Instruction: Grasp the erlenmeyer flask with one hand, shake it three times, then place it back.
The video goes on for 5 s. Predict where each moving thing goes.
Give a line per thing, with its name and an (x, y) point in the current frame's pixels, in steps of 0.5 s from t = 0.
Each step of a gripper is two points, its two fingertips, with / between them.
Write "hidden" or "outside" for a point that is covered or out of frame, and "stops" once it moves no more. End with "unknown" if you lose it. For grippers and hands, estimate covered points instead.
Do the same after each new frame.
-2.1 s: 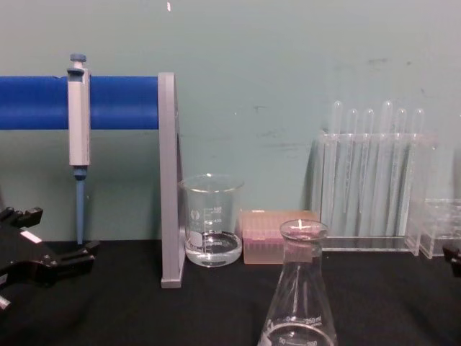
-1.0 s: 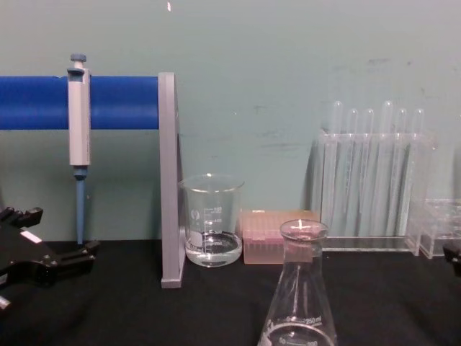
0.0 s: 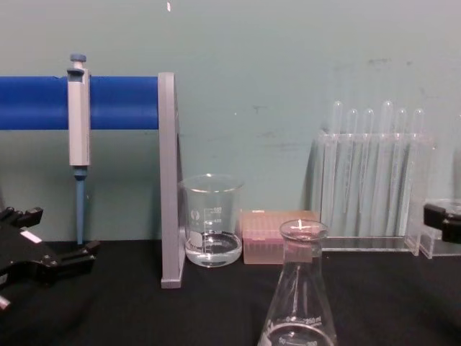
robot's right gripper: (429, 212)/outside (397, 232)/(435, 194) (359, 262)/(390, 222) (336, 268)/(366, 233) (312, 267)/(341, 233) (289, 265)/(317, 232) (280, 265)/(307, 234) (276, 264)/(303, 232) (276, 266)/(304, 234) (277, 266)/(304, 234) (278, 261)/(300, 236)

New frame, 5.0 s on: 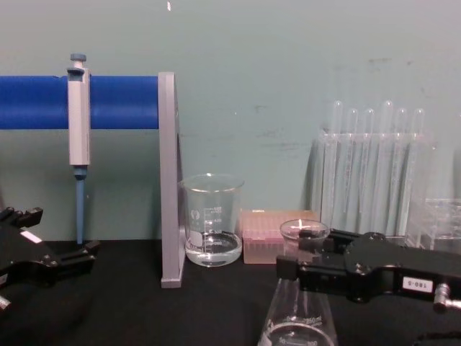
glass erlenmeyer flask: (299, 297) (301, 284) (303, 272) (305, 259) (338, 161) (367, 166) (336, 180) (296, 187) (350, 186) (404, 185) (428, 183)
robot's right gripper: (278, 261)/(300, 236) (284, 255)/(296, 241) (284, 255)/(296, 241) (294, 200)/(309, 190) (335, 97)/(356, 94) (369, 109)/(393, 105) (343, 122)/(366, 116) (253, 124)/(273, 115) (239, 122)/(259, 113) (367, 108)/(390, 101) (453, 118)/outside

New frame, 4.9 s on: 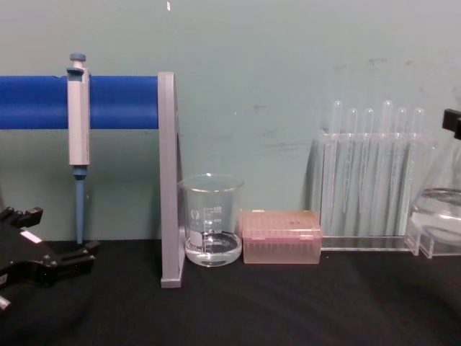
glass erlenmeyer flask: (447, 184) (354, 180) (298, 176) (296, 172) (377, 164) (390, 173) (310, 187) (282, 201) (288, 219) (300, 249) (308, 274)
robot's right gripper: (452, 117)/outside (370, 118)/(392, 111) (254, 114)/(274, 106) (265, 110)/(285, 102) (390, 100)/(412, 94) (407, 108)/(430, 102) (287, 126)/(306, 117) (268, 134)/(287, 125) (275, 151)/(292, 141) (292, 191)/(306, 177) (294, 221)/(308, 207)

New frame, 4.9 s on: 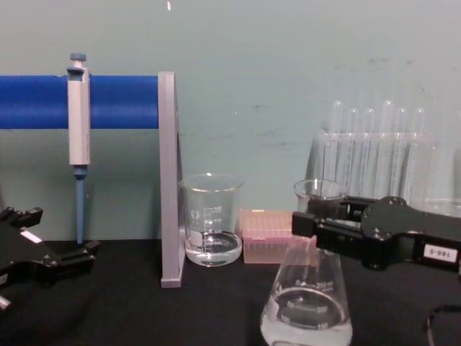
glass erlenmeyer flask: (310, 272) (303, 283) (300, 291) (301, 296) (301, 298) (300, 298) (300, 298) (300, 299) (298, 301) stops
robot's right gripper: (296, 217)/(309, 202) (289, 233)/(302, 218) (286, 249)/(298, 234) (285, 258)/(297, 242) (283, 262)/(295, 247) (283, 262)/(295, 247) (283, 262)/(295, 246) (281, 263)/(296, 245) (276, 272)/(303, 238) stops

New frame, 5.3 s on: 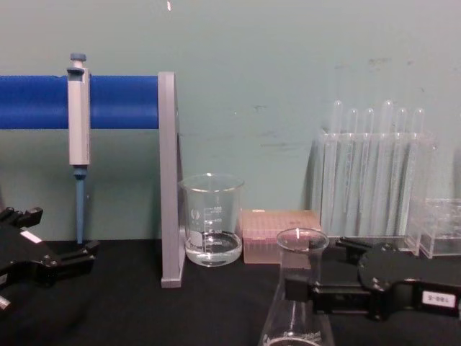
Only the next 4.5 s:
robot's right gripper: (285, 280)/(310, 244) (350, 324)/(362, 278) (409, 229)/(442, 200) (395, 192)/(443, 175) (380, 235)/(432, 221) (377, 252)/(429, 240) stops

